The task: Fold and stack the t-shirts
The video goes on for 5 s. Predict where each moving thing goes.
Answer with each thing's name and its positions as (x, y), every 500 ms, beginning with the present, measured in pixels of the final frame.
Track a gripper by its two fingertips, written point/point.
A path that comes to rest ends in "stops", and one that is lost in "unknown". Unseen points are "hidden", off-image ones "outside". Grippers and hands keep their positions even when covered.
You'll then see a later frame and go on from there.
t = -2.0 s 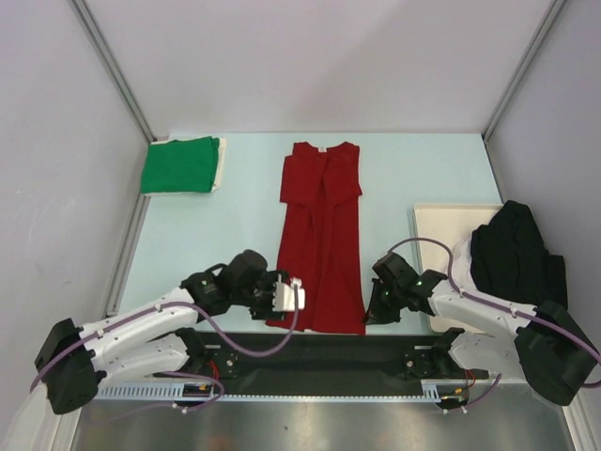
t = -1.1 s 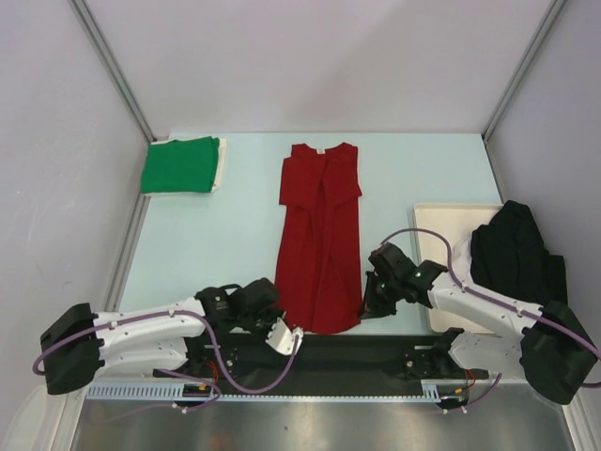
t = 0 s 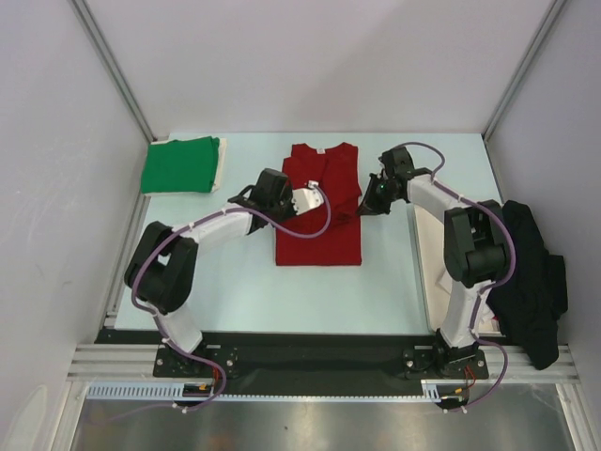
red t-shirt: (319, 206) (319, 205) (319, 205) (319, 205) (321, 207) (324, 230) (324, 249) (323, 233) stops
robot's left gripper: (285, 210)/(285, 210) (283, 206)/(283, 207) (278, 198)/(283, 207) (282, 250)/(283, 269) (286, 259)/(286, 259) (276, 286)/(276, 286) (269, 261)/(269, 261) (286, 196)/(286, 196) (281, 183)/(288, 190) (265, 205)/(280, 211) (280, 220)/(296, 221)
robot's right gripper: (358, 213)/(358, 213) (359, 205)/(366, 209) (364, 215)/(380, 221) (352, 259)/(368, 264) (354, 261)/(354, 261) (357, 291)/(357, 291) (364, 275)/(364, 275) (368, 214)/(368, 214) (371, 201)/(379, 207) (363, 211)/(380, 220) (363, 226)/(380, 235)

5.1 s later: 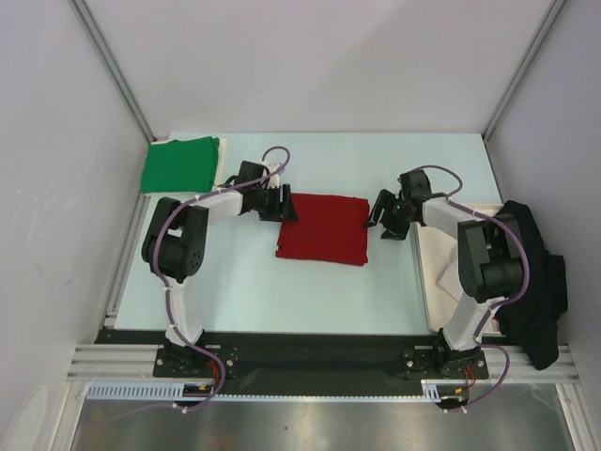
red t-shirt: (323, 228) (323, 229) (294, 207) (250, 173) (228, 162) (203, 155) (186, 154) (184, 157) stops
robot's left gripper: (285, 221)/(299, 220) (300, 225)/(300, 225) (266, 200)/(266, 200) (233, 152)/(233, 152) (211, 133)/(211, 133) (183, 129)/(183, 129) (153, 132)/(153, 132) (141, 149)/(168, 155) (143, 153)/(172, 161) (202, 206)/(227, 223) (196, 247)/(223, 264)
robot's right gripper: (365, 226)/(382, 235) (371, 216)/(388, 225) (391, 207)/(408, 217) (400, 211)/(417, 222) (402, 217)/(420, 228) (403, 217)/(422, 228) (404, 218)/(423, 229) (406, 217)/(426, 228) (406, 217)/(425, 228) (407, 229)/(427, 239) (407, 242)/(427, 251)

